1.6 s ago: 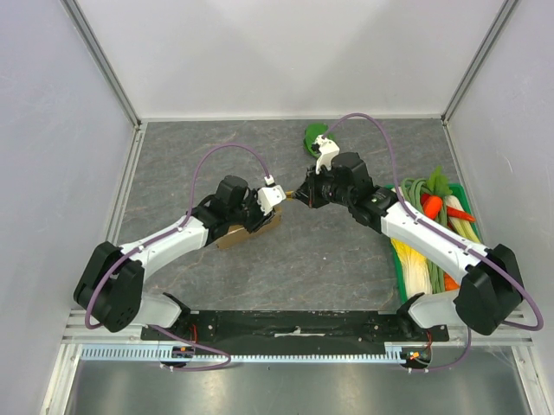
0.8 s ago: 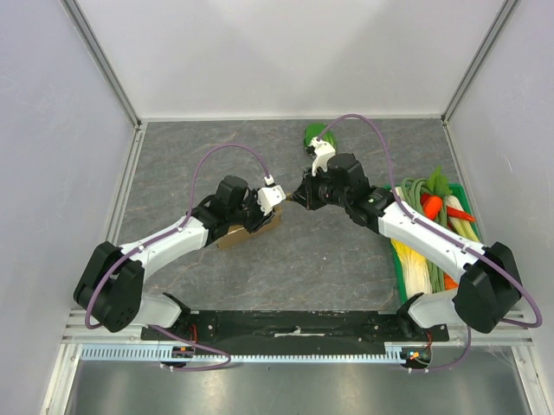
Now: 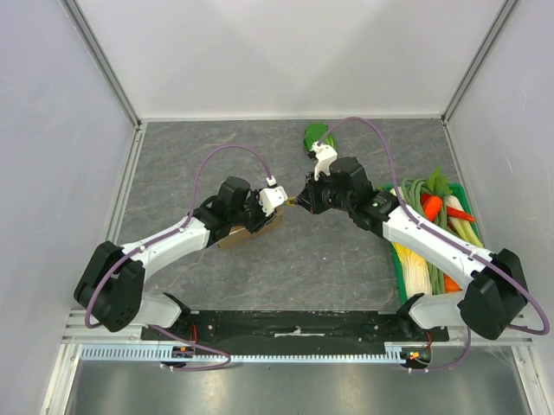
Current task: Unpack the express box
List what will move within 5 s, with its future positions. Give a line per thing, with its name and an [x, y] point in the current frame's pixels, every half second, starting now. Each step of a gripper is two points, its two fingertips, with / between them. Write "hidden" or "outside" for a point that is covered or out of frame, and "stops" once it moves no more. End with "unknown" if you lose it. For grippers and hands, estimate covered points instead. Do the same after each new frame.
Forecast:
brown cardboard box: [250, 227] [251, 226] [251, 226] [246, 221] [248, 220] [242, 218] [242, 217] [242, 216] [243, 215] [246, 216] [249, 216]
yellow utility knife: [302, 201] [302, 201] [301, 201] [311, 227] [310, 218] [301, 209] [294, 205] [287, 202] [280, 199] [268, 191] [257, 184]
robot's left gripper: [266, 211]/[271, 220] [266, 211]/[271, 219] [267, 208]/[272, 216] [262, 200]/[268, 208] [259, 194]/[275, 213] [250, 190]/[270, 201] [249, 191]/[271, 200] [222, 168]/[248, 172] [212, 216]/[226, 212] [231, 226]/[240, 224] [235, 219]/[243, 217]
robot's right gripper: [298, 199]/[298, 199] [296, 201]/[296, 201] [297, 201]/[297, 200] [306, 225]/[307, 225] [305, 218]/[306, 217] [295, 208]/[295, 208] [288, 201]/[289, 201] [285, 201]/[286, 201] [273, 197]/[273, 197] [256, 191]/[257, 190] [252, 185]/[252, 185]

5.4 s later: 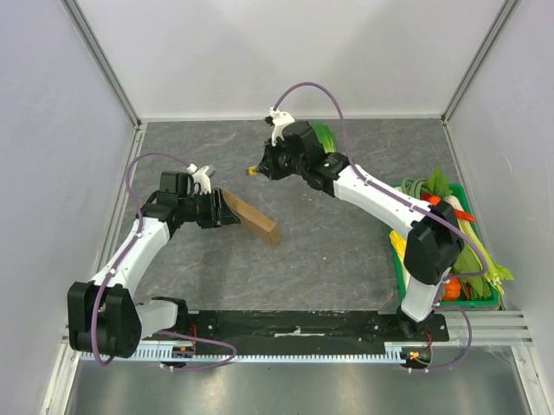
brown cardboard box: [249, 216] [249, 216] [248, 217] [247, 217] [249, 216] [250, 218] [246, 224] [248, 234] [251, 238] hidden hidden
yellow utility knife: [266, 169] [284, 170] [277, 218] [280, 234] [288, 225] [295, 217] [302, 206] [310, 206] [310, 212] stops
robot's left gripper: [231, 222]/[239, 221] [229, 190]/[244, 199] [248, 185]/[256, 195] [259, 196]/[265, 206] [260, 201]/[265, 210] [264, 210]/[270, 220] [259, 213]/[265, 222] [259, 222]/[265, 230] [261, 226]/[268, 236] [261, 225]/[267, 233] [266, 222]/[271, 230]
robot's right gripper: [260, 168]/[260, 168] [280, 168]/[280, 168] [275, 230]/[275, 230] [274, 237]/[274, 237] [283, 221]/[284, 220] [290, 214]/[290, 213] [295, 208]/[295, 207] [308, 197]/[309, 197] [305, 213]/[306, 213] [309, 207]/[310, 207] [310, 207]/[310, 207]

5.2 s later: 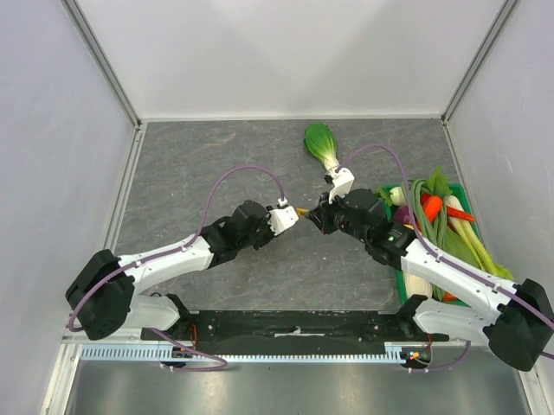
yellow utility knife: [313, 214] [311, 213] [312, 216] [311, 219] [311, 217] [311, 215] [311, 215] [309, 216] [310, 216] [313, 220] [319, 227]
robot's right gripper: [308, 212]/[309, 212] [306, 209]/[307, 209] [309, 214]/[309, 214] [309, 218]/[309, 218] [309, 215]/[310, 215] [309, 214]/[309, 213] [307, 215]/[308, 215] [307, 216]/[308, 216] [309, 217]/[309, 217] [309, 219]/[310, 219] [314, 224]/[315, 224]

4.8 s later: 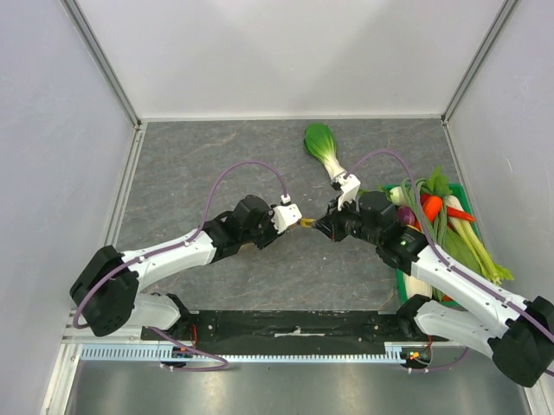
brown cardboard box: [263, 231] [262, 232] [261, 235] [261, 236] [262, 244] [262, 245] [262, 245] [262, 240] [262, 232] [269, 219] [268, 220]
yellow utility knife: [317, 225] [318, 217] [312, 194] [303, 183] [303, 195] [302, 202] stops
robot's left gripper: [272, 226]/[277, 235] [268, 220]/[277, 233] [267, 217]/[281, 237] [264, 221]/[276, 237] [262, 215]/[278, 233] [249, 206]/[267, 216] [272, 269]/[273, 269] [263, 276]/[263, 276] [246, 252]/[246, 252] [247, 230]/[247, 230] [237, 221]/[244, 218]
robot's right gripper: [313, 224]/[314, 224] [325, 210]/[325, 210] [311, 186]/[311, 186] [295, 181]/[295, 181] [296, 190]/[312, 194] [304, 184]/[329, 185] [261, 185]/[270, 183] [260, 206]/[268, 204] [275, 213]/[283, 212] [294, 217]/[304, 215] [276, 209]/[296, 203]

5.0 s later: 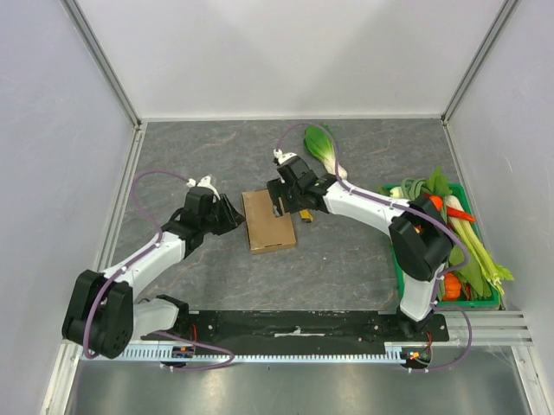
brown cardboard box: [268, 220] [268, 220] [268, 220] [268, 220] [267, 219] [269, 218] [254, 209] [247, 212] [255, 214] [246, 215] [247, 218]
yellow tube: hidden hidden hidden hidden hidden hidden hidden [253, 220] [255, 220] [237, 220] [242, 224]
robot's left gripper: [237, 221]/[244, 219] [243, 225]/[245, 224] [243, 226]/[243, 226] [240, 229]/[244, 226] [244, 224]/[244, 224] [247, 222]/[247, 222] [237, 203]/[237, 203] [231, 207]/[231, 207] [227, 203]/[227, 203] [223, 199]/[223, 199] [222, 205]/[222, 205]
robot's right gripper: [276, 211]/[296, 204] [277, 220]/[297, 211] [278, 219]/[296, 212] [278, 219]/[295, 212] [277, 219]/[295, 212] [277, 218]/[295, 211] [267, 193]/[292, 183] [248, 199]/[272, 187] [259, 203]/[274, 196] [267, 208]/[284, 202] [249, 223]/[266, 215]

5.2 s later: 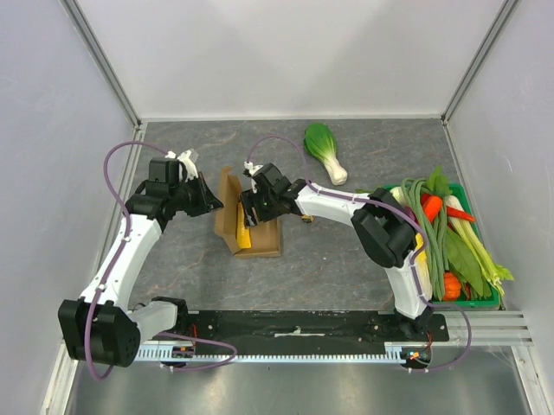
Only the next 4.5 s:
brown cardboard box: [248, 220] [247, 220] [246, 221] [236, 220] [223, 219] stops
yellow tube: [243, 226] [243, 227] [240, 227] [242, 214] [256, 203] [273, 213] [277, 219] stops
robot's left gripper: [222, 205]/[222, 205] [220, 209]/[220, 209] [220, 210]/[220, 210] [205, 211]/[205, 211] [194, 204]/[194, 204] [194, 203]/[199, 202] [197, 200]/[210, 197] [188, 194]/[212, 191] [164, 230]/[192, 231] [154, 244]/[184, 244]
robot's right gripper: [246, 224]/[263, 217] [238, 223]/[252, 219] [239, 222]/[241, 221] [241, 217]/[241, 217] [257, 181]/[257, 181] [274, 211]/[275, 211] [270, 208]/[290, 205] [297, 180]/[324, 177] [366, 183]/[400, 183] [403, 188]/[440, 188]

